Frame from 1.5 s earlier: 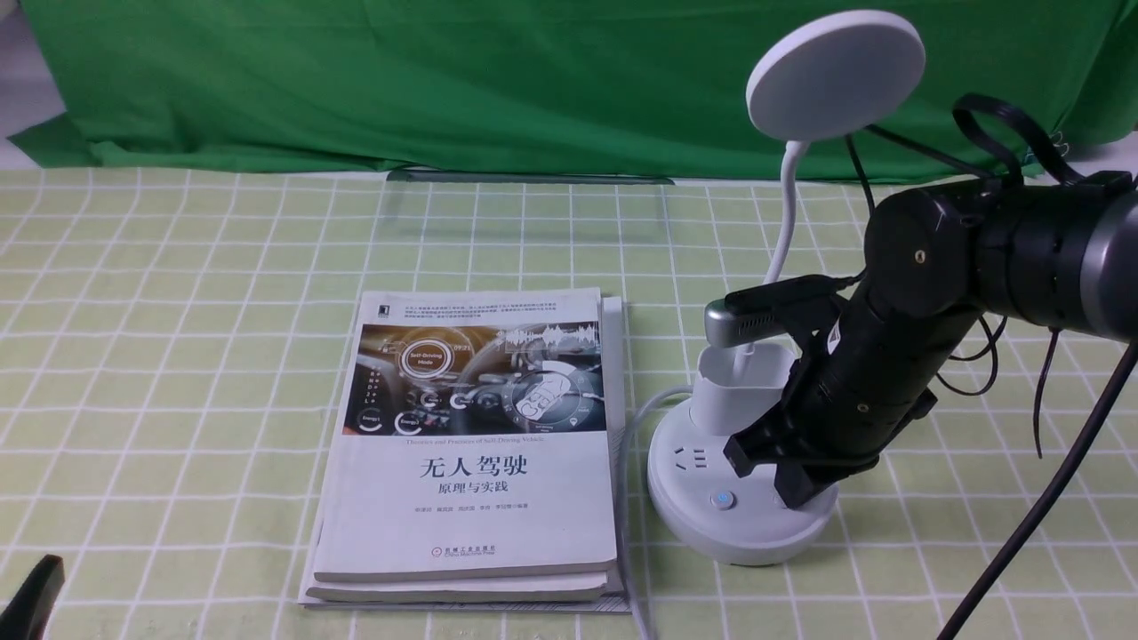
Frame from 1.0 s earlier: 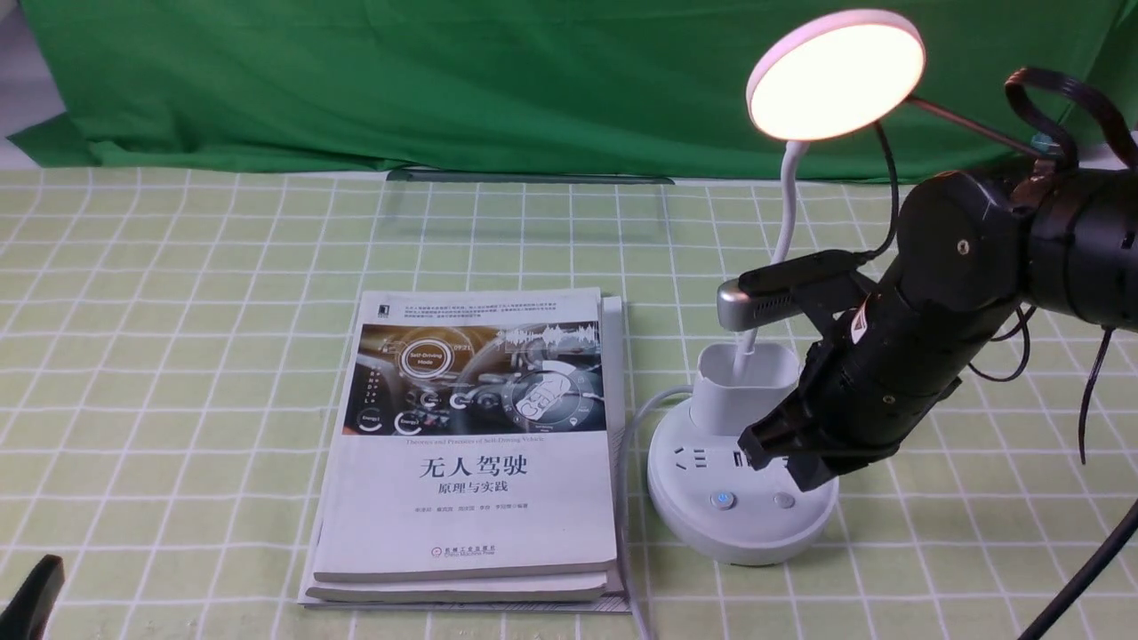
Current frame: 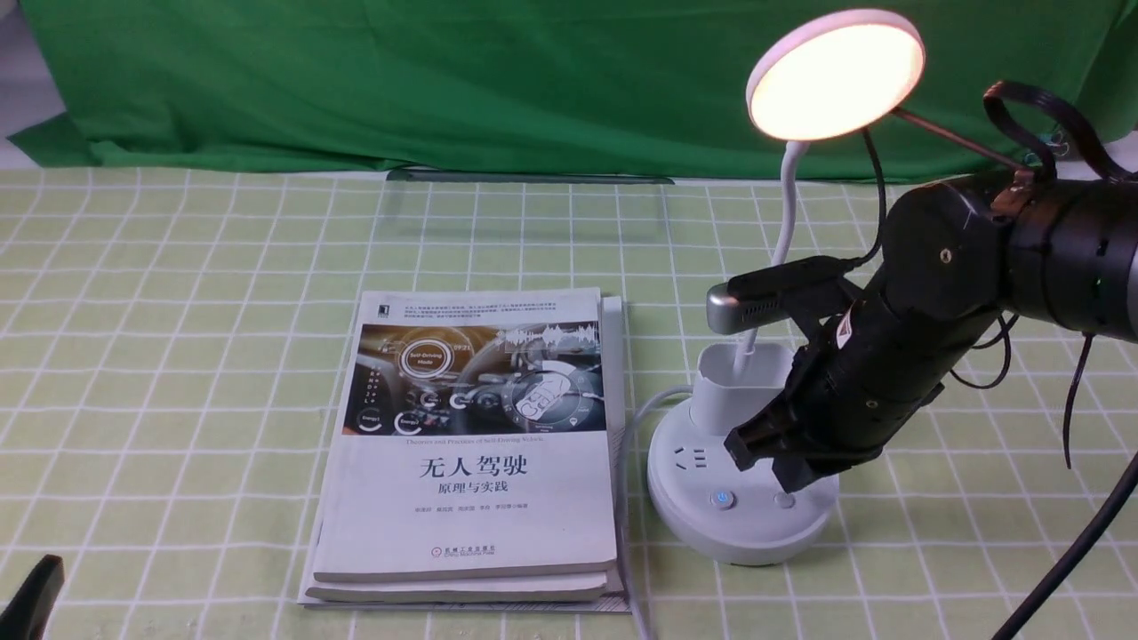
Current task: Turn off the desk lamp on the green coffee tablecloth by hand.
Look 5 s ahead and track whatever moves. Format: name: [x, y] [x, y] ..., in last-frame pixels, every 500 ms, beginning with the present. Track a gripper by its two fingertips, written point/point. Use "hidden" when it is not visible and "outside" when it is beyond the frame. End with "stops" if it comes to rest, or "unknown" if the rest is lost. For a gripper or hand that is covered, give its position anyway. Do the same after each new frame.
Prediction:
right gripper: [786, 491]/[777, 476] [787, 497]/[779, 484] [789, 489]/[780, 475] [789, 484]/[781, 471] [795, 476]/[787, 464] [794, 505]/[783, 491] [783, 499]/[772, 485] [783, 505]/[774, 490] [891, 511]/[883, 491] [963, 434]/[954, 407] outside

